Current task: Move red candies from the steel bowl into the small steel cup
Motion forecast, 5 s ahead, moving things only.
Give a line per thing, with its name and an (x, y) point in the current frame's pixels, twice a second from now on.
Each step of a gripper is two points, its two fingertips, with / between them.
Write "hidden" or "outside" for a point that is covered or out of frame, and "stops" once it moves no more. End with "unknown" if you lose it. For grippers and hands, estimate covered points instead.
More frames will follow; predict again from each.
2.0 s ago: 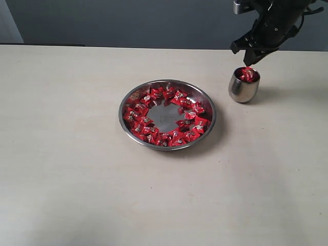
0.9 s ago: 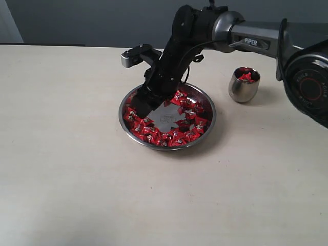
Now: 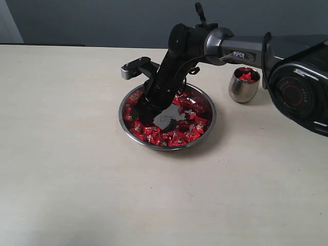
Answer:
red wrapped candy: (145, 121) hidden (237, 54) hidden (250, 74) stops
red wrapped candy: (191, 115) (191, 115) (191, 115) (191, 115) (191, 115) (191, 115) (191, 115) (191, 116) (190, 117) (185, 112) (185, 111)
robot's right gripper: (139, 123)/(144, 120) (155, 80)/(161, 77) (226, 53)/(233, 51) (244, 65)/(251, 63) (242, 66)/(253, 64) (179, 76)/(188, 74) (160, 106)/(168, 100) (185, 118)/(194, 111) (187, 118)/(192, 114) (184, 110)/(184, 110) (181, 91)/(181, 91)

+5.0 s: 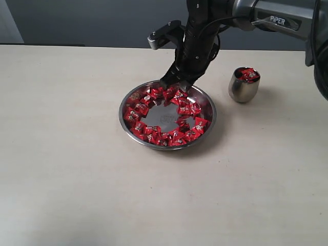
robot's right gripper: (181, 91)/(181, 91) (173, 117)/(184, 108) (179, 118)/(186, 111) (176, 112)/(182, 108) (162, 86)/(169, 82) (161, 62)/(168, 58) (183, 10)/(188, 14) (239, 67)/(246, 65) (242, 74)/(249, 72) (241, 75)/(250, 73) (241, 77)/(249, 74)

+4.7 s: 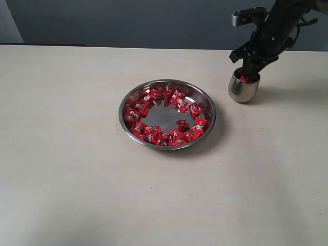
robot's right gripper: (241, 75)/(250, 72) (240, 77)/(249, 75) (238, 80)/(247, 78) (236, 80)/(245, 78) (234, 81)/(247, 79) (235, 71)/(249, 68) (213, 62)/(227, 62) (155, 93)/(166, 86) (171, 99)/(182, 90) (172, 105)/(183, 97) (172, 105)/(183, 97)

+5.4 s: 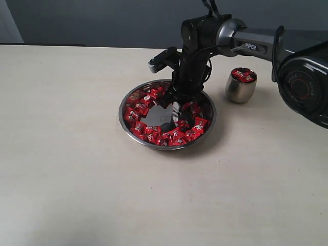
red wrapped candy: (184, 106) (183, 106) hidden (227, 50) (238, 62) (245, 76) (249, 77) stops
robot's right gripper: (173, 111)/(184, 103) (176, 110)/(181, 106) (187, 60)/(193, 56) (223, 50)/(230, 48) (228, 62)/(235, 60) (239, 74)/(246, 71) (242, 75)/(251, 72) (244, 54)/(247, 52) (215, 66)/(215, 66) (165, 96)/(177, 92) (172, 110)/(183, 104)

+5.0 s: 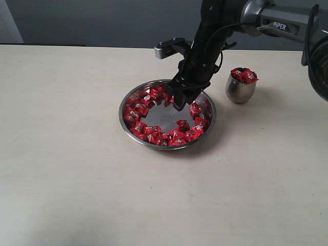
red wrapped candy: (182, 125) (182, 125) (182, 125) hidden hidden (194, 104) (232, 76) (244, 75) (244, 77) hidden (246, 76)
robot's right gripper: (172, 110)/(183, 104) (171, 117)/(182, 112) (169, 117)/(181, 112) (173, 128)/(186, 124) (179, 129)/(183, 127) (187, 102)/(188, 101) (234, 72)/(235, 72) (240, 71)/(240, 71) (239, 77)/(240, 76) (233, 77)/(241, 75) (235, 72)/(244, 70)

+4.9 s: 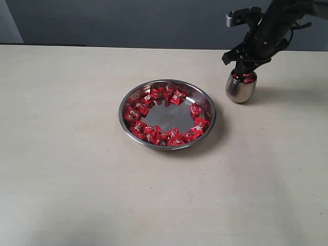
red wrapped candy: (151, 130) (151, 130) (151, 130) (151, 130) (151, 130) (151, 130) (152, 128) (163, 92) (243, 61) (246, 69) (244, 72)
robot's right gripper: (234, 75)/(243, 73) (236, 70)/(245, 68) (236, 56)/(236, 56) (210, 55)/(210, 55) (157, 108)/(167, 105) (140, 122)/(151, 115) (143, 131)/(153, 124) (161, 90)/(166, 87) (242, 57)/(248, 55) (242, 70)/(249, 68) (241, 67)/(249, 64)

